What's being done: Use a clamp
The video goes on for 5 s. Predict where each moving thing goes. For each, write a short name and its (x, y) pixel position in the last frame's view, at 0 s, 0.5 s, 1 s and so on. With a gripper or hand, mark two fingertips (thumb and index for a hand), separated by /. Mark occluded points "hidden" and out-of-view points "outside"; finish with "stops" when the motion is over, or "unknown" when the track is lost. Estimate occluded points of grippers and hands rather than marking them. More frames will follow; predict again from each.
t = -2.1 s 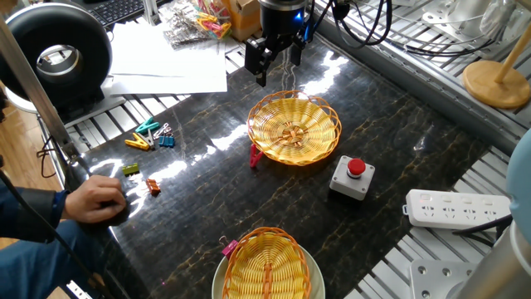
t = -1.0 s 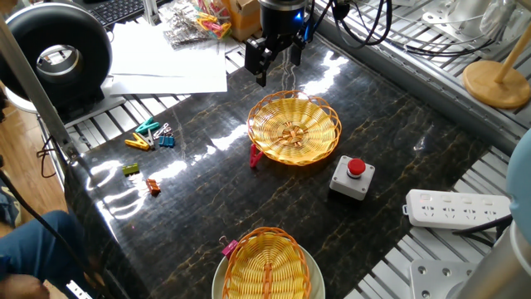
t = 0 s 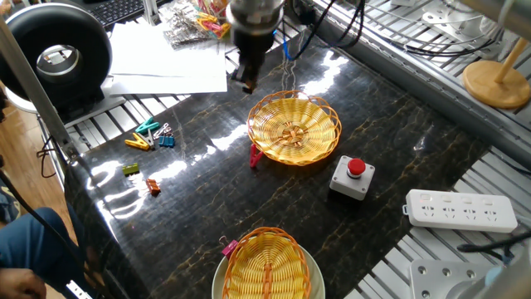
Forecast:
hand on the left: outside outside outside outside outside outside outside outside (50, 277)/(59, 270) (107, 199)/(114, 192) (117, 184)/(125, 178)
gripper: (246, 91)/(246, 91) (237, 108)/(237, 107) (251, 100)/(251, 100) (259, 100)/(255, 94) (264, 118)/(250, 99) (266, 142)/(251, 126) (261, 153)/(245, 137) (259, 154)/(243, 139) (260, 155)/(244, 140) (261, 156)/(245, 141) (260, 157)/(246, 144)

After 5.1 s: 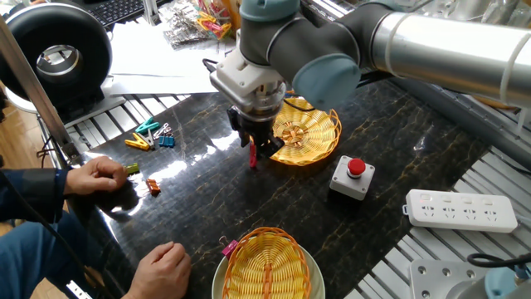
red plastic clothespin: (254, 155) (249, 159) (250, 155) (261, 140) (267, 140) (270, 140) (267, 127) (264, 114) (264, 110) (270, 118) (280, 129)
yellow wicker basket: (295, 128) (295, 127) (295, 127) (295, 127) (275, 131) (257, 144) (255, 154) (247, 158) (253, 148) (275, 138) (299, 135)
hand on the left: (117, 184)/(125, 178) (117, 184)/(125, 178) (114, 187)/(123, 181) (160, 214)/(170, 205) (179, 213)/(190, 205) (186, 208)/(198, 201) (188, 209)/(199, 201) (193, 208)/(205, 198) (202, 195)/(214, 184) (207, 185)/(219, 176) (207, 188)/(217, 182)
hand on the right: (172, 243)/(182, 248) (172, 243)/(182, 248) (171, 243)/(182, 247) (219, 202)/(241, 199) (231, 172)/(246, 171) (238, 172)/(247, 176) (234, 181)/(243, 184) (244, 186)/(253, 188) (250, 176)/(257, 182) (257, 165)/(261, 174) (278, 164)/(285, 169)
gripper: (260, 157)/(247, 145) (254, 153)/(254, 153) (255, 149)/(254, 149) (266, 132)/(266, 132) (277, 136)/(277, 135) (274, 136)/(274, 135) (271, 119)/(271, 119) (267, 105)/(267, 104) (267, 103)/(267, 102) (274, 112)/(274, 112) (288, 128)/(288, 128)

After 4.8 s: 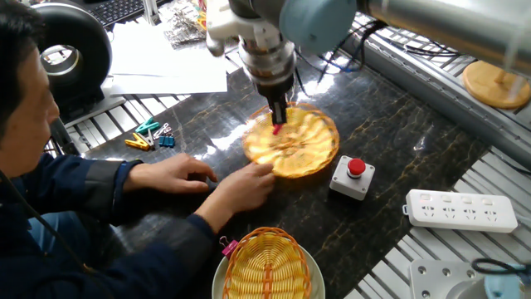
red plastic clothespin: (278, 127) (283, 131) (286, 118) (299, 108) (319, 104) (331, 102) (336, 111) (343, 113) (350, 114) (355, 115) (354, 115)
yellow wicker basket: (291, 140) (309, 128) (313, 112) (314, 105) (314, 105) (314, 105) (314, 105) (314, 105) (314, 105) (314, 105) (307, 96)
hand on the right: (270, 165)/(275, 174) (290, 162)/(300, 161) (283, 151)/(296, 143) (267, 157)/(276, 150) (242, 159)/(246, 154) (242, 159)/(246, 153) (242, 159)/(246, 153) (260, 149)/(271, 148) (278, 138)/(296, 143) (292, 130)/(316, 140) (269, 138)/(282, 133)
gripper: (280, 119)/(280, 119) (288, 128)/(288, 127) (286, 109)/(286, 109) (300, 103)/(299, 102) (322, 98)/(322, 98) (335, 96)/(335, 95) (342, 106)/(342, 106) (367, 115)/(367, 115) (362, 106)/(362, 106) stops

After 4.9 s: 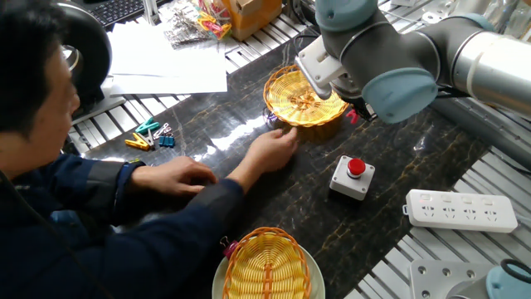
red plastic clothespin: (355, 115) (352, 111) (347, 109) (344, 107) (344, 107) (343, 108) (341, 108) (338, 108) (333, 108) (328, 111) (329, 110)
yellow wicker basket: (307, 96) (307, 96) (307, 96) (306, 96) (306, 96) (305, 96) (305, 95) (302, 93) (299, 90) stops
hand on the left: (205, 189)/(217, 181) (197, 192)/(209, 174) stops
hand on the right: (280, 131)/(295, 127) (222, 163)/(227, 157) stops
gripper: (359, 109)/(358, 109) (357, 106)/(356, 105) (352, 102)/(352, 102) (348, 101)/(348, 101) (350, 100)/(350, 100) (348, 101)/(348, 101) (347, 102)/(347, 102) (344, 102)/(344, 102) (339, 102)/(339, 101) (338, 112)/(331, 100) (343, 119)/(328, 97)

